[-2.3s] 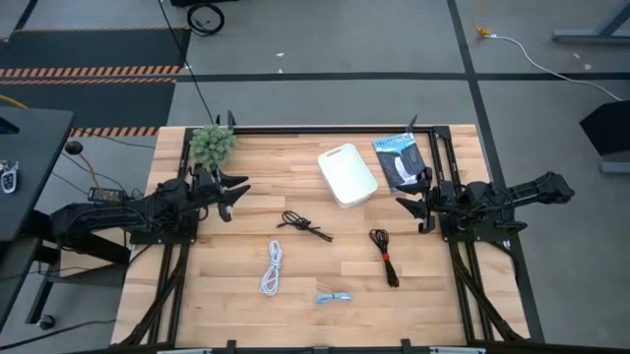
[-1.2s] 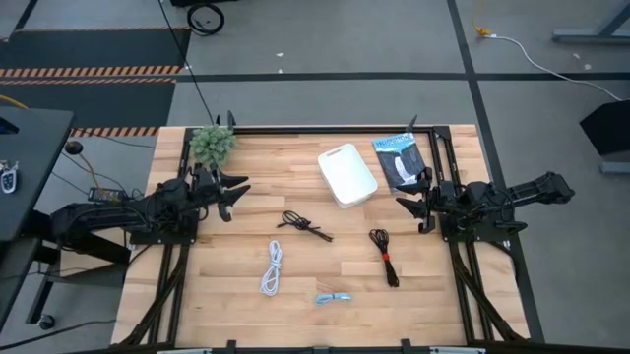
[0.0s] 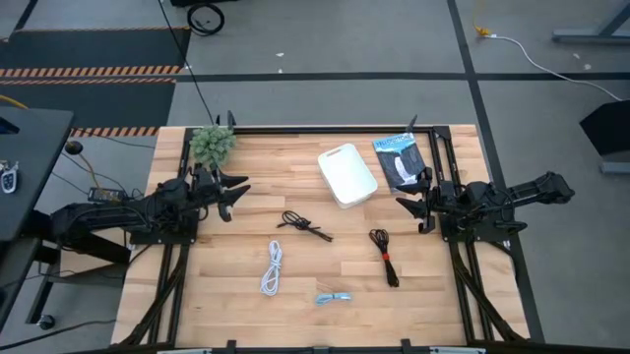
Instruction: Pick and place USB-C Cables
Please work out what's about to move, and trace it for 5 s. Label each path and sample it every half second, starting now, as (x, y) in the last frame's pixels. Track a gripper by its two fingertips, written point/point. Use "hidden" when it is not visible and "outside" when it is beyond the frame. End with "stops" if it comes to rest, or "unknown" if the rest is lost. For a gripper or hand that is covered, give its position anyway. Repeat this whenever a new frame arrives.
black bundled cable: (304, 225) (304, 225) (304, 225) (304, 225) (304, 225) (304, 225) (304, 225) (305, 225) (309, 222) (325, 204) (341, 186)
robot's left gripper: (249, 178)/(250, 185) (249, 178)/(250, 185) (249, 178)/(250, 185) (246, 174)/(247, 179) (261, 185)/(261, 191) (274, 200)/(275, 207) (293, 219)/(293, 229) (307, 220)/(305, 234) (308, 222)/(307, 228) (325, 201)/(324, 205) (344, 180)/(343, 184)

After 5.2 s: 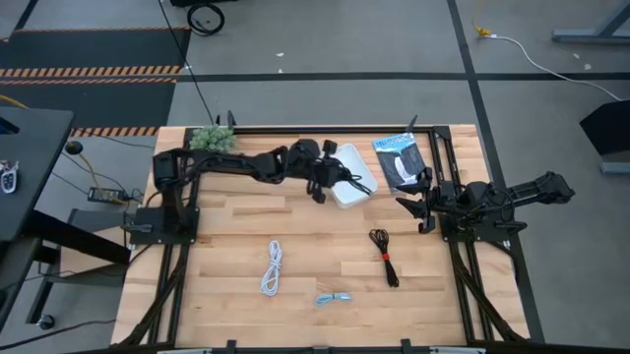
robot's left gripper: (351, 175)/(350, 179) (351, 167)/(350, 170) (349, 171)/(347, 175) (349, 161)/(345, 172) (338, 190)/(335, 197) (293, 224)/(291, 230) (288, 236)/(287, 243) (284, 254)/(287, 260) (279, 252)/(291, 261) (276, 265)/(287, 271) (271, 266)/(281, 270)

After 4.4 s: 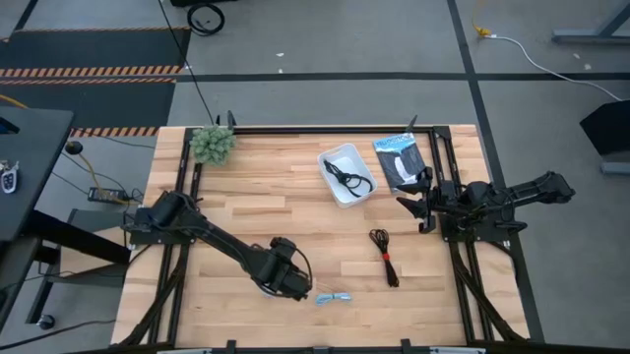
white bundled cable: (272, 267) (273, 267) (275, 267) (303, 236) (333, 190) (343, 176) (347, 179) (351, 181) stops
robot's left gripper: (277, 263)/(289, 269) (271, 265)/(281, 270) (274, 266)/(279, 268) (302, 238)/(302, 239) (339, 172)/(339, 174) (346, 163)/(345, 164) (349, 179)/(346, 180) (359, 177)/(352, 184) (360, 183)/(353, 190) (352, 178)/(347, 185) (342, 195)/(340, 203)

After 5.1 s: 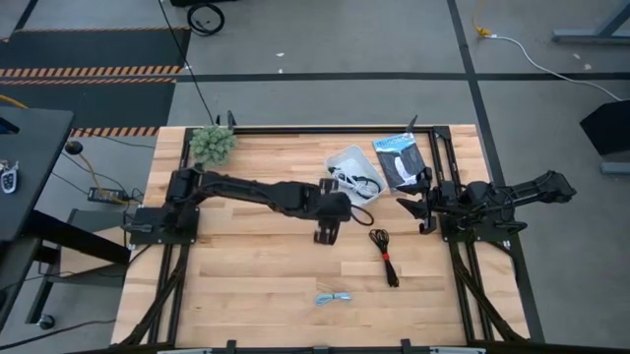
small light blue cable: (333, 297) (333, 297) (335, 299) (337, 300) hidden hidden hidden (324, 263) (324, 263) hidden hidden
robot's left gripper: (340, 209)/(340, 217) (333, 257)/(333, 269) (331, 284)/(326, 297) (341, 292)/(337, 302) (352, 288)/(348, 298) (353, 290)/(348, 300) (344, 265)/(339, 274) (333, 222)/(329, 231) (332, 257)/(328, 267) (328, 259)/(323, 269) (323, 259)/(319, 267)

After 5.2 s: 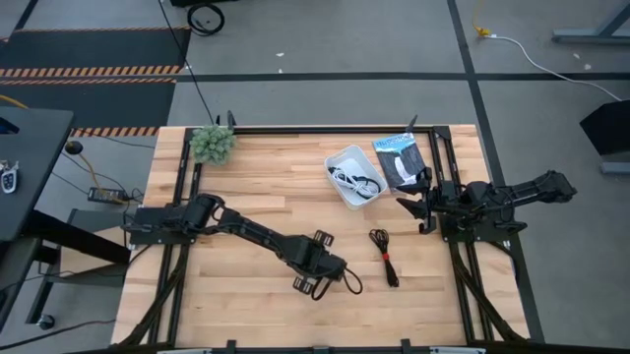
robot's left gripper: (322, 260)/(320, 265) (321, 250)/(321, 250) (336, 189)/(336, 190) (351, 157)/(351, 158) (355, 166)/(355, 168) (366, 171)/(366, 181) (377, 223)/(374, 232) (333, 229)/(332, 233) (302, 226)/(302, 228) (277, 212)/(277, 214) (244, 193)/(244, 195)

